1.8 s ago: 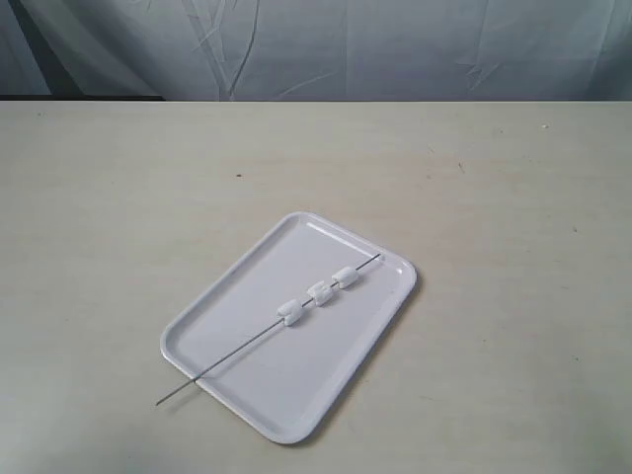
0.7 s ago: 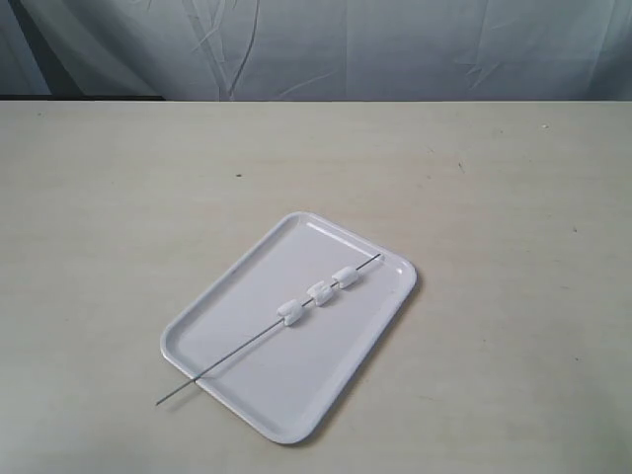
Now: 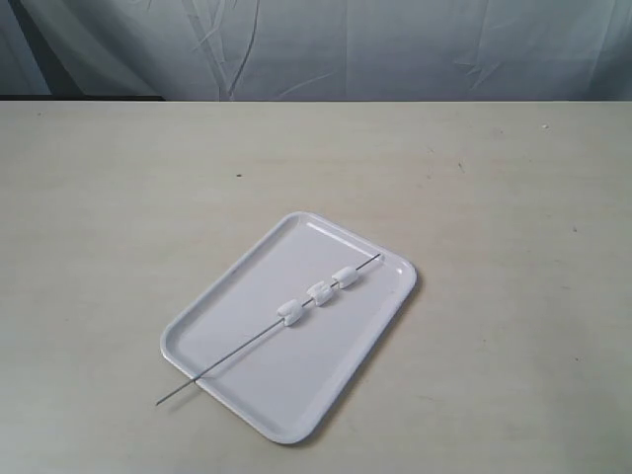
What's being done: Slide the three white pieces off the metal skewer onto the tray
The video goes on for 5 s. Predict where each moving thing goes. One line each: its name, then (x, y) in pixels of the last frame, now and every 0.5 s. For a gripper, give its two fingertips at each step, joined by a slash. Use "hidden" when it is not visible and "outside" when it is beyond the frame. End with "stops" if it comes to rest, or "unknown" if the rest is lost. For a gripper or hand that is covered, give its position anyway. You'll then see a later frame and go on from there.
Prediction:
metal skewer: (269, 329) (269, 329) (269, 329) (269, 329) (269, 329) (269, 329) (269, 329) (269, 329) (269, 329) (269, 329) (254, 322)
white cylindrical piece: (346, 276) (346, 276) (346, 276) (346, 276) (346, 276) (346, 276) (346, 276) (346, 276) (346, 276) (346, 276) (331, 257)
white cylindrical piece: (320, 293) (320, 293) (320, 293) (320, 293) (320, 293) (320, 293) (320, 293) (320, 293) (320, 293) (320, 293) (306, 278)
white cylindrical piece: (290, 312) (290, 312) (290, 312) (290, 312) (290, 312) (290, 312) (290, 312) (290, 312) (290, 312) (290, 312) (276, 300)
robot's left gripper: outside outside outside outside (127, 205)/(127, 205) (224, 347)/(224, 347) (228, 330)/(241, 348) (231, 350)/(245, 370) (229, 346)/(242, 365) (223, 356)/(234, 371) (234, 371)/(235, 373)
robot's right gripper: outside outside outside outside (542, 171)/(542, 171) (466, 257)/(466, 257) (464, 257)/(464, 257) (464, 261)/(464, 261) (462, 261)/(462, 261) (461, 262)/(461, 262) (458, 253)/(458, 253)

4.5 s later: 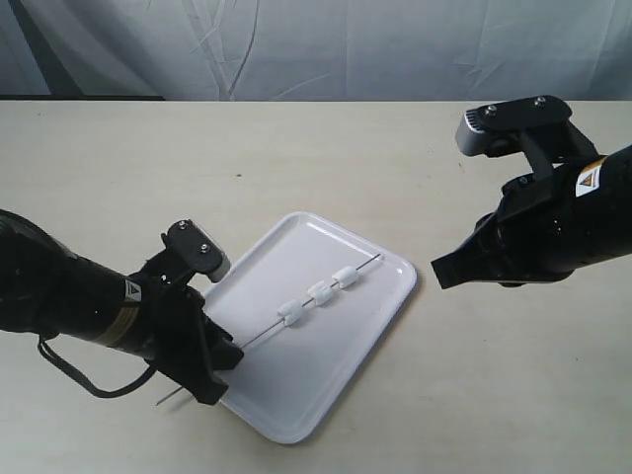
metal skewer: (269, 329) (254, 322) (240, 315) (225, 308) (220, 333) (217, 321) (219, 323) (222, 326) (223, 328) (220, 334) (208, 352)
white cylindrical piece: (346, 276) (331, 257) (317, 238) (303, 219) (302, 242) (300, 223) hidden hidden (312, 218) stops
white cylindrical piece: (320, 293) (306, 278) (292, 262) (278, 247) (276, 269) (274, 252) (278, 251) (282, 254) (283, 255) (278, 260) (268, 273)
white cylindrical piece: (290, 312) (276, 300) (263, 288) (249, 276) (247, 299) (244, 284) (247, 285) (251, 289) (252, 289) (248, 295) (237, 310)
robot's left gripper: (223, 356)/(234, 371) (234, 371)/(235, 373) (213, 353)/(215, 354) (198, 348)/(199, 349) (194, 381)/(196, 382) (190, 356)/(192, 357) (193, 365)/(195, 366) (196, 370)/(198, 371) (197, 370)/(198, 371) (196, 373)/(197, 374) (180, 403)/(182, 404)
robot's right gripper: (461, 262)/(461, 262) (458, 253)/(458, 253) (412, 240)/(413, 240) (336, 223)/(366, 241) (295, 233)/(324, 252) (300, 249)/(329, 265) (282, 225)/(311, 241) (286, 223)/(315, 240) (296, 228)/(308, 235) (298, 228)/(309, 234) (302, 228)/(313, 234)

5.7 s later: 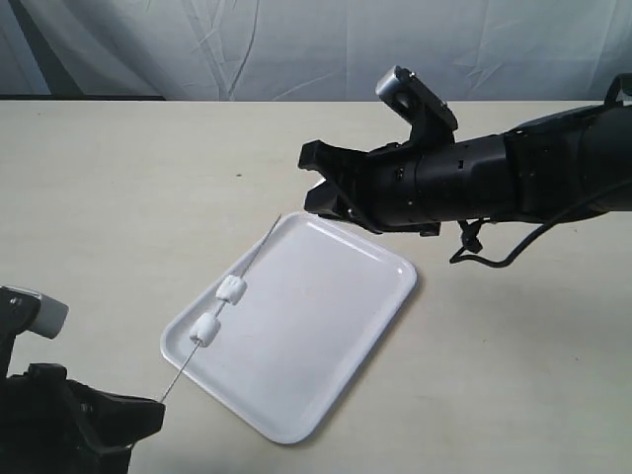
metal skewer: (180, 372) (173, 365) (179, 358) (194, 352) (206, 347) (203, 355) (188, 384) (182, 395) (168, 408) (185, 367) (211, 349)
white cylindrical piece: (322, 190) (312, 268) hidden hidden hidden hidden hidden (285, 261) (285, 261) hidden hidden
white cylindrical piece: (231, 289) (222, 282) hidden hidden hidden hidden hidden hidden hidden (304, 317) hidden
white cylindrical piece: (204, 329) (197, 322) (203, 315) (219, 309) (232, 305) (228, 312) (208, 338) (202, 347) (188, 360) (203, 321) (226, 313)
robot's left gripper: (158, 424)/(160, 425) (150, 410)/(152, 411) (152, 415)/(153, 416) (170, 405)/(172, 406) (183, 395)/(185, 396) (180, 406)/(181, 406) (166, 446)/(168, 447) (163, 458)/(164, 458) (152, 463)/(153, 464) (162, 412)/(164, 413) (201, 399)/(202, 400)
robot's right gripper: (307, 200)/(318, 205) (295, 289)/(307, 292) (255, 290)/(287, 301) (234, 288)/(266, 297) (225, 273)/(257, 283) (235, 275)/(253, 280) (235, 242)/(253, 247) (253, 223)/(272, 228) (265, 220)/(284, 225) (241, 305)/(268, 311) (223, 315)/(249, 319)

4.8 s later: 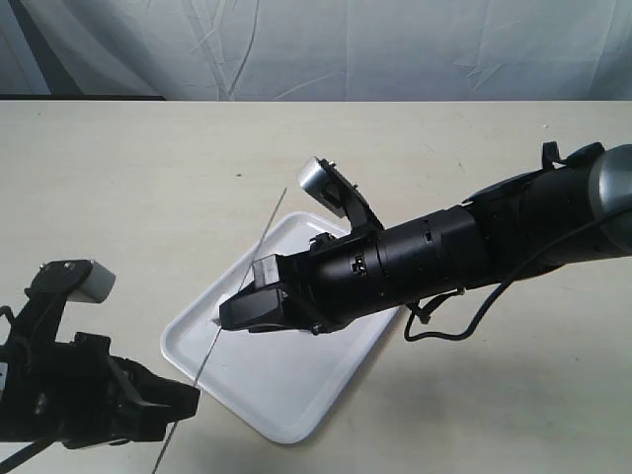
metal skewer: (208, 354) (214, 343) (217, 338) (211, 363) (193, 392) (183, 400) (184, 369) (193, 324) (210, 296) (227, 290) (243, 316)
white cylindrical piece: hidden hidden (304, 317) (304, 317) (304, 317) (304, 317) (308, 313) (310, 307) (307, 303) stops
white cylindrical piece: (226, 313) hidden hidden hidden (244, 222) hidden hidden (252, 320) stops
robot's left gripper: (190, 408)/(192, 408) (202, 403)/(204, 404) (199, 397)/(201, 398) (186, 426)/(188, 427) outside outside (173, 440)/(175, 441) (173, 396)/(175, 396) (179, 335)/(180, 336) (232, 338)/(234, 338) (246, 353)/(260, 358)
robot's right gripper: (222, 316)/(248, 319) (219, 297)/(241, 301) (225, 296)/(240, 299) (237, 291)/(252, 294) (235, 244)/(250, 247) (254, 210)/(270, 213) (274, 263)/(290, 265) (260, 275)/(291, 279) (362, 129)/(396, 132) (351, 139)/(384, 140) (348, 146)/(380, 147)

